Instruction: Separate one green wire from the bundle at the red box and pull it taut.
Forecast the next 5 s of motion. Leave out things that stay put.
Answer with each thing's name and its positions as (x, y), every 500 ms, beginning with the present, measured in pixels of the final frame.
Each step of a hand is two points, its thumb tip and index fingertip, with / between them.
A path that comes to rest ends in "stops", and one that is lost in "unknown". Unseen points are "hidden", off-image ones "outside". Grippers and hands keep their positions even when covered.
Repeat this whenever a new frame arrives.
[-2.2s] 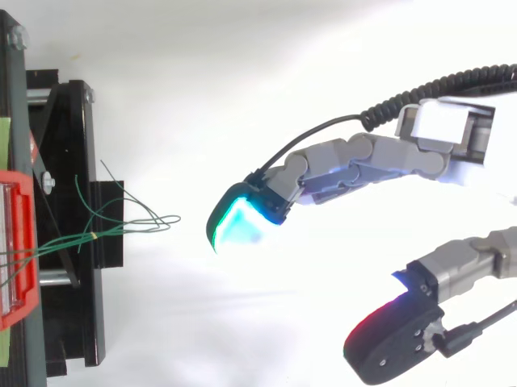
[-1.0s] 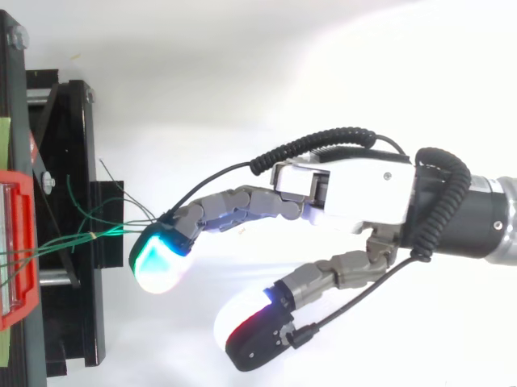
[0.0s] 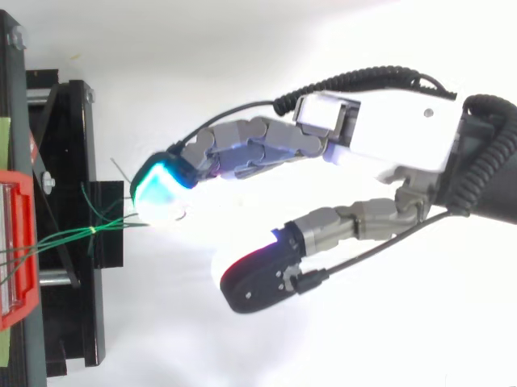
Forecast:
green wire bundle: (87, 225) (89, 225) (86, 225) (86, 227) (86, 228) (86, 228) (89, 227) (91, 222) (94, 221) (97, 223) (100, 225)
robot hand: (217, 278)/(157, 221) (196, 206)/(148, 162) (166, 223)/(114, 178) (148, 281)/(102, 236) (140, 289)/(95, 247) (131, 290)/(96, 257) (126, 289)/(97, 262) (125, 275)/(98, 250) (123, 267)/(101, 246) (118, 268)/(106, 251) (114, 270)/(111, 256)

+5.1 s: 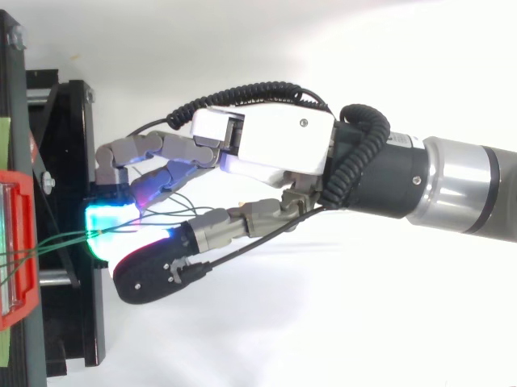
green wire bundle: (101, 226) (102, 222) (102, 217) (101, 214) (100, 212) (99, 210) (99, 219) (99, 228) (99, 235) (99, 241) (99, 246)
robot hand: (113, 270)/(111, 257) (120, 250)/(120, 246) (125, 237)/(120, 235) (117, 235)/(114, 233) (110, 233)/(108, 231) (102, 231)/(102, 228) (100, 242)/(100, 235) (99, 252)/(98, 241) (95, 258)/(96, 247) (100, 269)/(98, 253) (104, 278)/(101, 258)

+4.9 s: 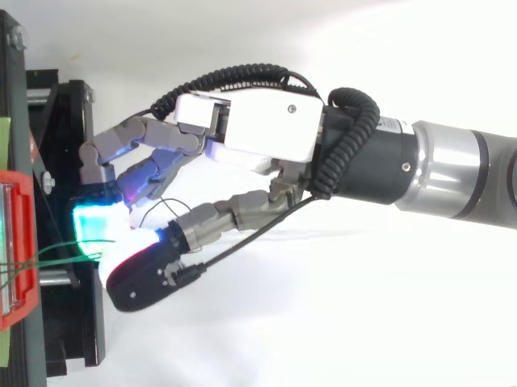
green wire bundle: (99, 245) (99, 250) (99, 254) (99, 259) (101, 261) (101, 262) (99, 261) (96, 263) (93, 259) stops
robot hand: (103, 277)/(100, 257) (104, 282)/(102, 263) (105, 287)/(104, 268) (106, 292)/(107, 273) (99, 282)/(103, 271) (121, 301)/(115, 277) (119, 300)/(114, 277) (105, 271)/(110, 269) (95, 237)/(108, 257) (98, 233)/(111, 248) (103, 238)/(113, 248)

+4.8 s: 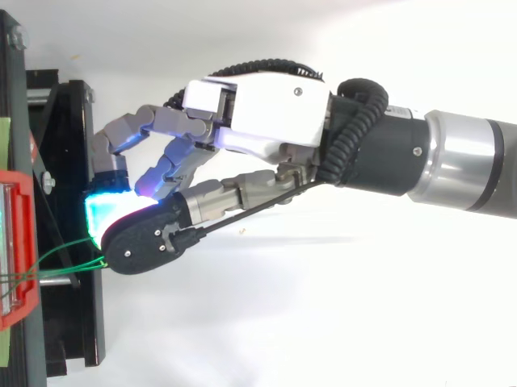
robot hand: (103, 238)/(112, 248) (103, 239)/(115, 248) (113, 255)/(121, 251) (114, 256)/(127, 253) (112, 252)/(132, 255) (115, 258)/(133, 255) (118, 266)/(131, 257) (110, 255)/(129, 258) (107, 250)/(128, 259) (107, 244)/(131, 256) (107, 245)/(130, 256)

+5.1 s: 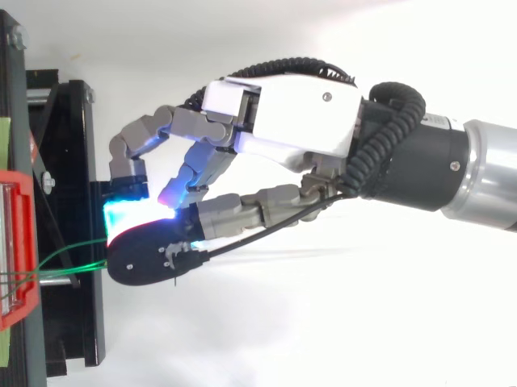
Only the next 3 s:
green wire bundle: (92, 261) (96, 268) (101, 274) (103, 278) stops
robot hand: (107, 245)/(129, 256) (126, 261)/(144, 268) (145, 277)/(158, 279) (157, 287)/(168, 285) stops

